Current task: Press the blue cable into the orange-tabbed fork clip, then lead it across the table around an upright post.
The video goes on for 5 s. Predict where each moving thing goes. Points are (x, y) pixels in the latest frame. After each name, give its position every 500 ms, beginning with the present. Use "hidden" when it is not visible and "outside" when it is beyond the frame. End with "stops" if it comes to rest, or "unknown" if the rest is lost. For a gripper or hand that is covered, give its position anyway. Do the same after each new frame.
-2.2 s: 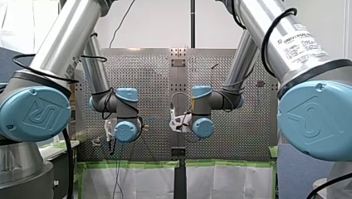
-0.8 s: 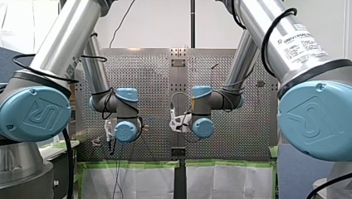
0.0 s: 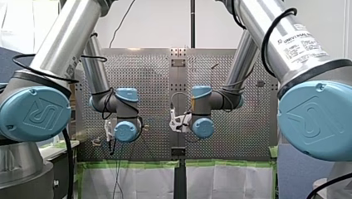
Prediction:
robot's right gripper: (189, 117) (189, 117) (189, 117) (189, 117) (189, 117) (189, 117) (189, 117) (188, 118) (189, 132) (191, 128) (186, 110)

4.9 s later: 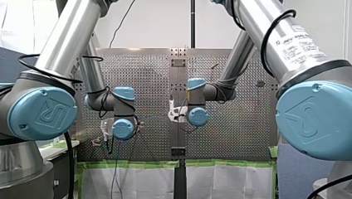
blue cable: (131, 131) (127, 134) (123, 137) (120, 141) (119, 145) (119, 146) (119, 144) (118, 143) (119, 145) (122, 142) (123, 141)
robot's left gripper: (133, 120) (128, 125) (124, 131) (119, 137) (118, 145) (118, 143) (116, 140) (116, 141) (117, 146) (122, 142) (123, 141)
robot's right gripper: (187, 111) (184, 116) (181, 126) (179, 135) (179, 141) stops

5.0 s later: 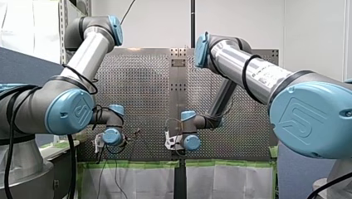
blue cable: (123, 141) (123, 138) (122, 138) (122, 138) (122, 136) (122, 135) (122, 134) (122, 134) (123, 137) (126, 141) (127, 139)
robot's left gripper: (123, 141) (124, 136) (124, 134) (124, 136) (124, 134) (123, 132) (121, 131) (122, 132) (122, 137) (124, 144) (124, 140)
robot's right gripper: (180, 139) (179, 138) (179, 138) (180, 138) (181, 136) (184, 133) (191, 131) stops

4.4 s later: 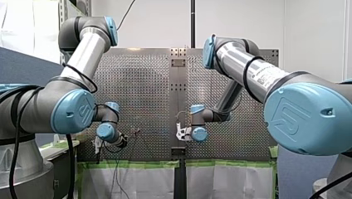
blue cable: (126, 141) (126, 140) (127, 138) (129, 137) (129, 136) (129, 136) (130, 136) (132, 136) (133, 136) (135, 135) (137, 134)
robot's left gripper: (124, 143) (124, 140) (126, 137) (128, 137) (129, 136) (129, 136) (129, 136) (131, 137) (132, 137) (135, 136) (143, 132)

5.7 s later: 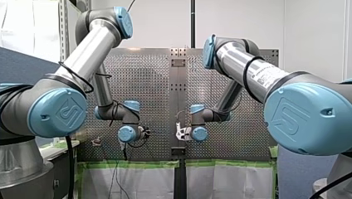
blue cable: (139, 134) (138, 134) (138, 134) (138, 133) (138, 133) (139, 133) (141, 132) (144, 131) (146, 129) (147, 126) (147, 125)
robot's right gripper: (191, 131) (191, 131) (191, 131) (191, 131) (192, 120) (192, 104) (192, 90) (192, 73) (193, 64) (194, 57) (195, 54)

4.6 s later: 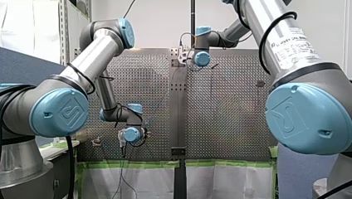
blue cable: (147, 126) (147, 125) (148, 125) (148, 124) (148, 123) (147, 122) (147, 121) (147, 120) (148, 119) stops
robot's left gripper: (144, 132) (144, 132) (144, 132) (145, 131) (150, 120) (152, 110) (160, 99) (168, 91) (174, 84) (176, 77) (177, 67)
robot's right gripper: (194, 56) (195, 54) (195, 52) (198, 52) (199, 53) (199, 53) (198, 53) (199, 53) (200, 52) (201, 52) (203, 49)

